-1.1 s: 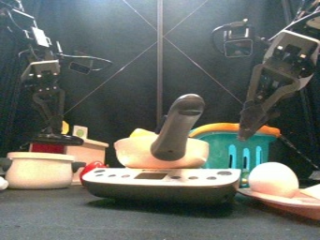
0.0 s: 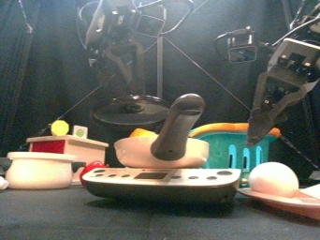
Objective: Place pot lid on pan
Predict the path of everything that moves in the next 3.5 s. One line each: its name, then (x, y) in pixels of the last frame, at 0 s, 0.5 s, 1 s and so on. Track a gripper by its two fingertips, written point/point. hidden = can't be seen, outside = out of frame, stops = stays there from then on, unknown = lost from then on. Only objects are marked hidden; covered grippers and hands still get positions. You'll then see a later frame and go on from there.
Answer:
dark glass lid: (132, 111) (148, 112) (157, 126) (159, 128) (161, 131) (161, 134) stops
robot's left gripper: (133, 104)/(141, 92) (152, 104)/(164, 92) (155, 115)/(168, 106) (158, 118)/(172, 108) (159, 124)/(174, 117) (160, 126)/(174, 120) (158, 128)/(175, 120) (160, 127)/(179, 119)
robot's right gripper: (251, 127)/(248, 137) (259, 125)/(255, 136) stops

